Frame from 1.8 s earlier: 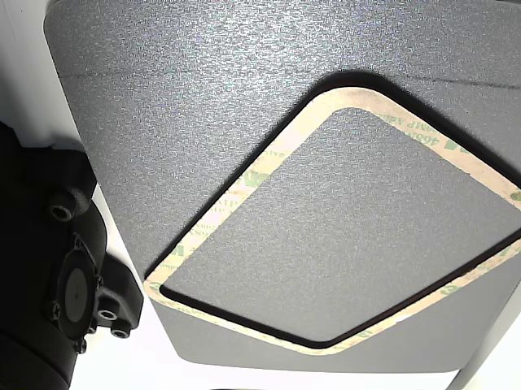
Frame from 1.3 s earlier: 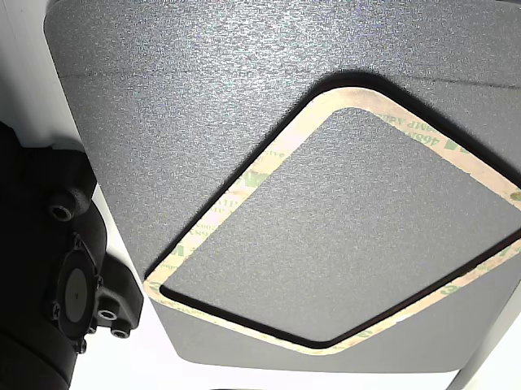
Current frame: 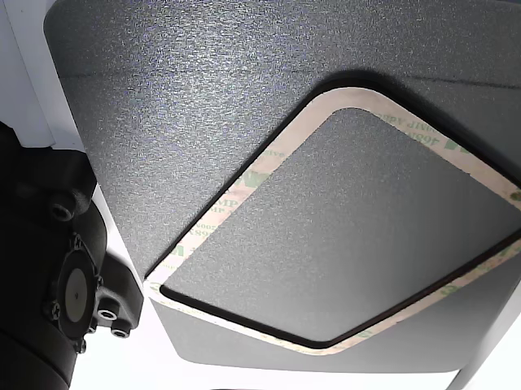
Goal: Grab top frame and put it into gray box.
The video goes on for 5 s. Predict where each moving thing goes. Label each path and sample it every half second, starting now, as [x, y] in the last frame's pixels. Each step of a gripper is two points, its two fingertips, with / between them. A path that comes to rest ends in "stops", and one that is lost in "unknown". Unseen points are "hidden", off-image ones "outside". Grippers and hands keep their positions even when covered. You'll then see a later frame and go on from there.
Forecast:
black robot gripper: outside outside [471, 336]/[496, 360] [468, 298]/[495, 325] [466, 267]/[493, 296] [465, 269]/[490, 291] [464, 271]/[486, 286] [464, 272]/[484, 283] outside outside outside

